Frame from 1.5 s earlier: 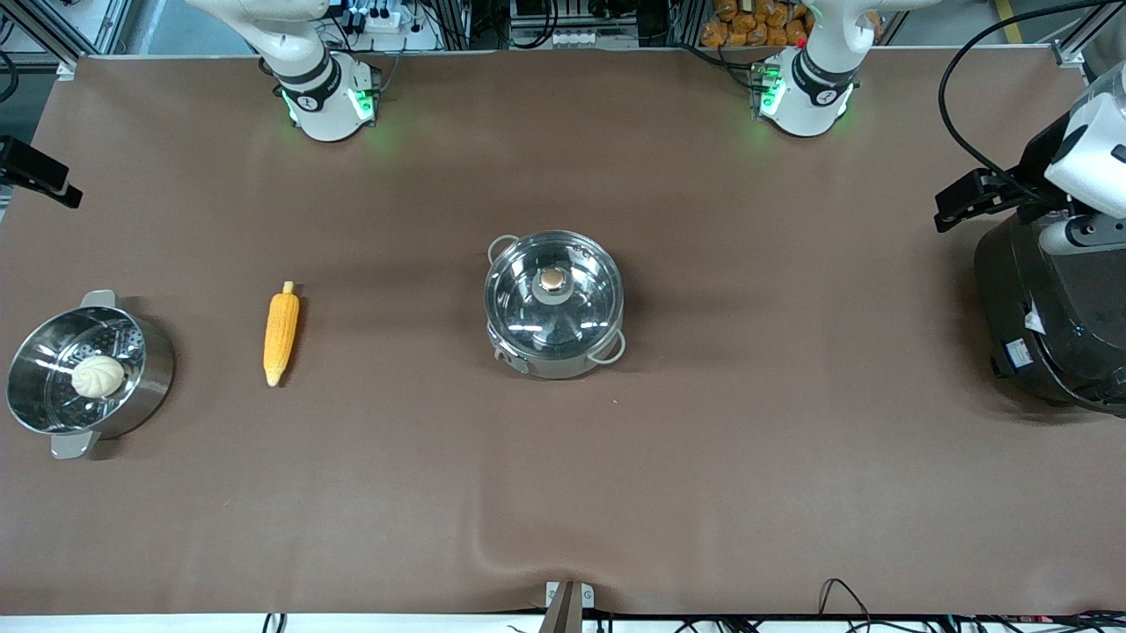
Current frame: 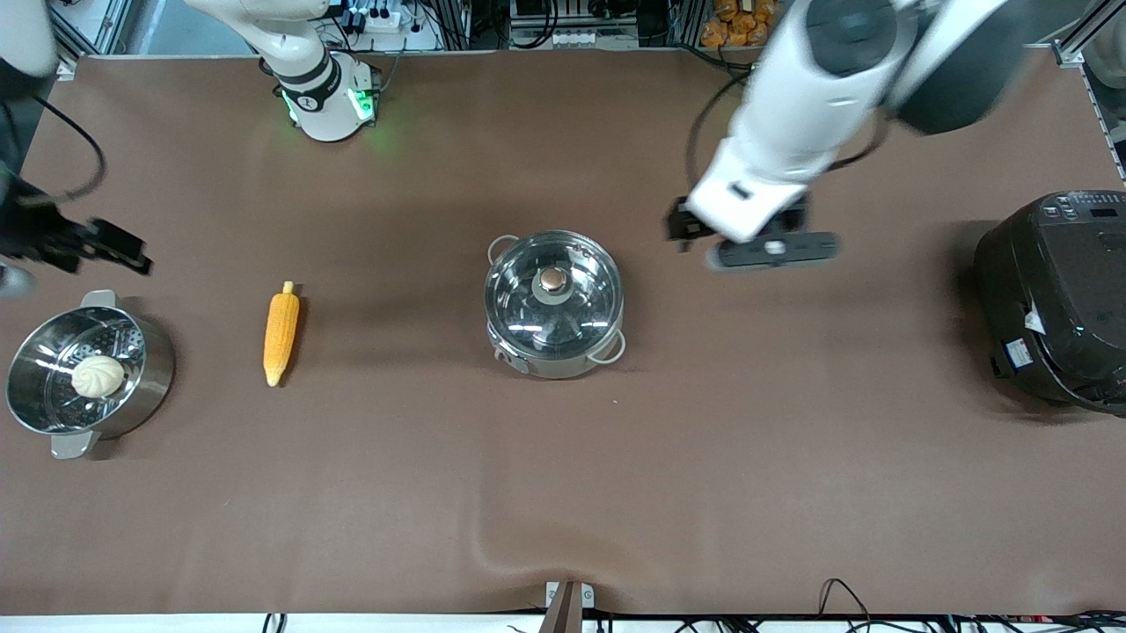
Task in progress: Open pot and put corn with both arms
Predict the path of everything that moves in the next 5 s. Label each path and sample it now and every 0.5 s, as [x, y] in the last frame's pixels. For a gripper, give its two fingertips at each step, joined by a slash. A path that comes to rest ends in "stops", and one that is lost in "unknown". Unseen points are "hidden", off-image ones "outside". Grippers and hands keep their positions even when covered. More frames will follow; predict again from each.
yellow corn cob: [281, 332] [281, 332] [281, 332] [275, 333] [264, 335] [253, 337] [250, 340] [276, 339] [358, 318] [484, 274] [536, 284]
glass pot lid: [552, 292] [552, 292] [552, 292] [552, 292] [552, 292] [552, 292] [552, 292] [573, 292] [695, 303] [797, 328] [830, 349]
robot's left gripper: [684, 247]/[751, 241] [571, 272]/[628, 256] [546, 276]/[598, 256] [529, 295]/[578, 276] [526, 295]/[575, 276] [531, 294]/[573, 277] [539, 292]/[564, 282] [553, 289]/[579, 279] [684, 296]/[717, 291] [793, 329]/[827, 328] [822, 354]/[852, 354]
robot's right gripper: [81, 267]/[147, 269] [169, 307]/[223, 308] [231, 310]/[277, 307] [254, 329]/[297, 325] [268, 331]/[293, 328] [260, 335]/[277, 333] [233, 335]/[252, 333] [266, 331]/[286, 329] [345, 312]/[365, 310] [480, 252]/[500, 250] [528, 273]/[547, 272]

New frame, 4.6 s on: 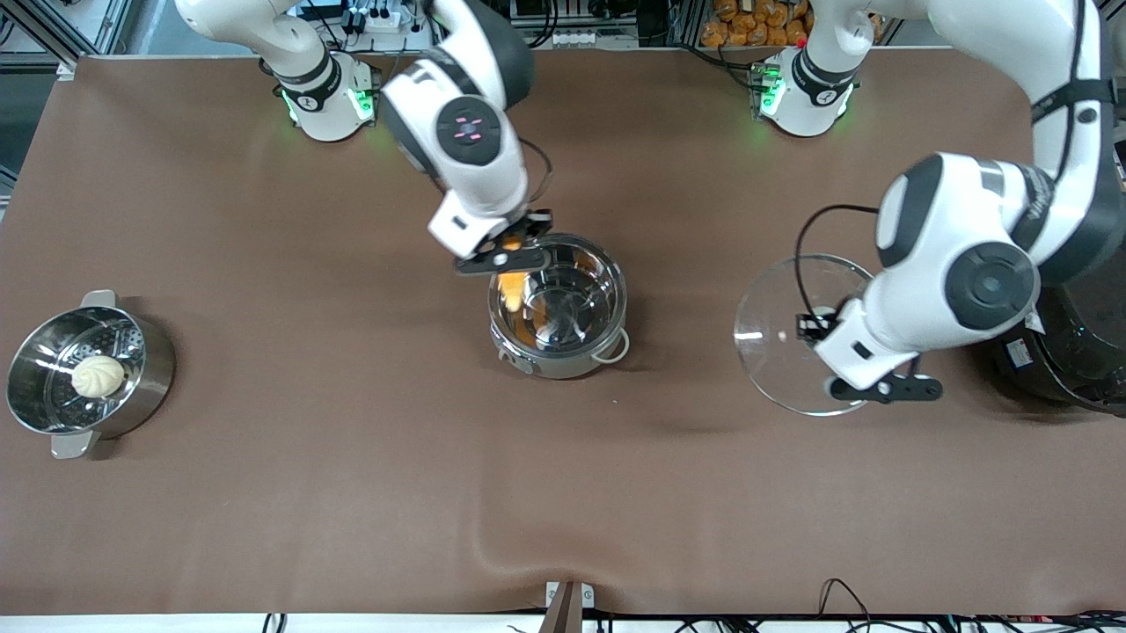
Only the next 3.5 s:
yellow corn cob: [512, 264] [540, 289] [555, 302] stops
robot's left gripper: [808, 335]/[841, 335] [820, 354]/[850, 354] [825, 346]/[852, 345] [811, 339]/[837, 338] [807, 330]/[832, 330] [804, 334]/[838, 335] [872, 327]/[932, 326] [924, 260]/[999, 257]
robot's right gripper: [502, 244]/[521, 242] [533, 281]/[552, 280] [527, 284]/[576, 283] [425, 307]/[482, 307] [242, 330]/[302, 334] [109, 267]/[174, 270] [73, 246]/[142, 250] [58, 237]/[129, 242]

